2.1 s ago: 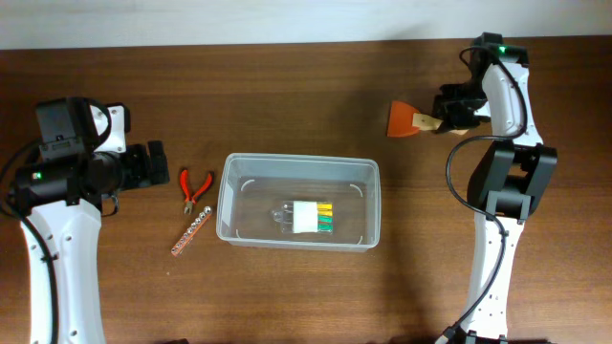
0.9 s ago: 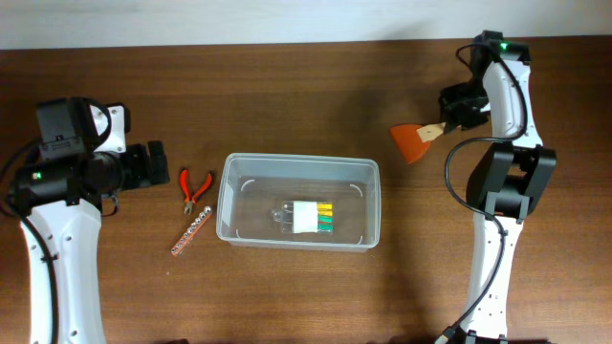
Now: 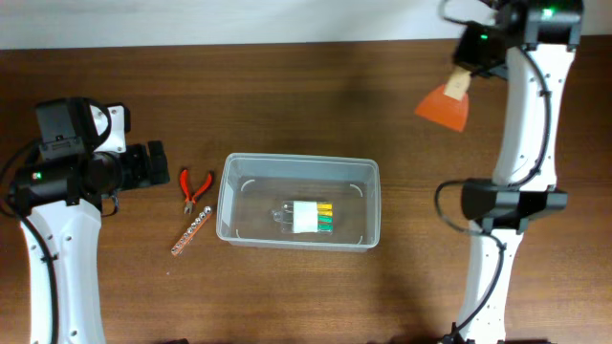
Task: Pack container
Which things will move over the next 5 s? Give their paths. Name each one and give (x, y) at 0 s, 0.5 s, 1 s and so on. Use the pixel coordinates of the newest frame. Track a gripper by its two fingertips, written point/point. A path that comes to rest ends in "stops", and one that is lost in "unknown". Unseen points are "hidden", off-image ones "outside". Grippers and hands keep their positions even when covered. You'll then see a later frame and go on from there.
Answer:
orange scraper with wooden handle: (451, 92) (383, 103) (383, 156) (352, 180) (335, 202) (339, 216) stops
robot's left gripper: (113, 168)/(165, 159) (114, 172)/(166, 163) (114, 172)/(166, 163) (114, 172)/(166, 163) (114, 172)/(166, 163) (114, 172)/(166, 163) (124, 166)/(176, 167) (172, 194)/(220, 209) (172, 213)/(216, 231) (173, 210)/(213, 226) (168, 214)/(209, 226)
robot's right gripper: (456, 61)/(459, 62) (353, 77)/(356, 76) (374, 137)/(378, 135) (315, 165)/(316, 162) (323, 203)/(323, 200) (326, 230)/(324, 188) (328, 153)/(356, 107) (478, 106)/(544, 101) (469, 129)/(528, 130) stops

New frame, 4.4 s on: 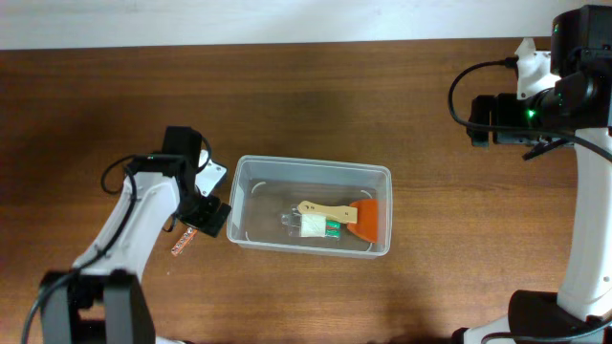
orange socket rail: (192, 230) (192, 230) (192, 230) (192, 230) (193, 231) (187, 204) hidden hidden (272, 210) (272, 206) (272, 203)
robot's left gripper: (176, 207)/(216, 224) (166, 208)/(206, 220) (175, 221)/(213, 233) (183, 221)/(206, 228) (192, 223)/(197, 225) (192, 212)/(198, 214) (244, 155)/(249, 160) (282, 191)/(283, 196) (278, 193)/(286, 217) (245, 129)/(274, 166) (115, 129)/(166, 133)

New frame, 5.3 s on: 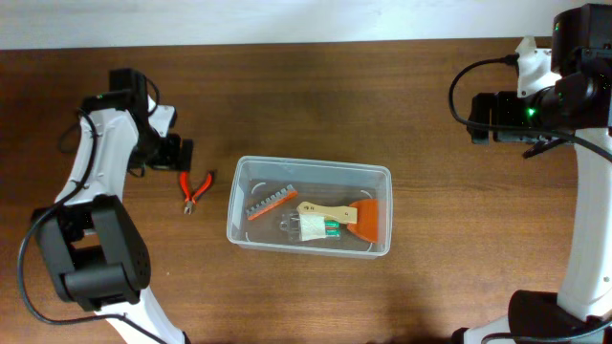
red-handled pliers: (194, 190) (194, 190) (194, 190) (195, 192) (193, 193) (187, 196) (201, 147) (270, 179) (283, 204) (281, 219) (281, 219)
robot's left gripper: (144, 164)/(188, 166) (161, 190)/(201, 190) (162, 183)/(202, 181) (154, 193)/(195, 188) (166, 191)/(187, 188) (176, 190)/(178, 190) (171, 142)/(174, 142) (279, 173)/(280, 176) (293, 199)/(294, 201) (284, 192)/(296, 211) (232, 108)/(272, 142)

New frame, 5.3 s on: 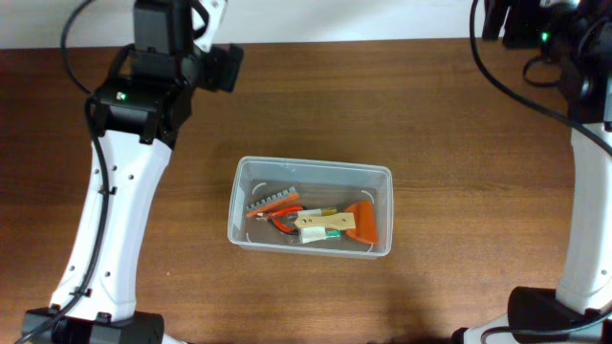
robot's left gripper: (171, 28)/(228, 47) (128, 70)/(188, 84) (129, 183)/(187, 186) (127, 200)/(185, 200) (130, 209)/(186, 210) (130, 209)/(186, 210) (130, 209)/(186, 210) (130, 209)/(186, 210) (130, 209)/(186, 210) (130, 209)/(186, 210) (149, 225)/(205, 233)
robot's right gripper: outside (492, 47)/(556, 42) (454, 173)/(514, 165) (441, 235)/(495, 227) (441, 238)/(494, 230) (443, 248)/(501, 236) (447, 209)/(508, 202) (435, 213)/(488, 209) stops

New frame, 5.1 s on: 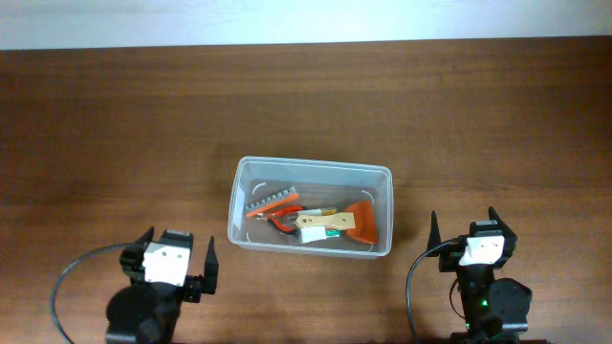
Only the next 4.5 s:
robot's left gripper: (156, 230)/(211, 238) (131, 218)/(185, 208) (133, 226)/(184, 214) (150, 220)/(201, 216) stops

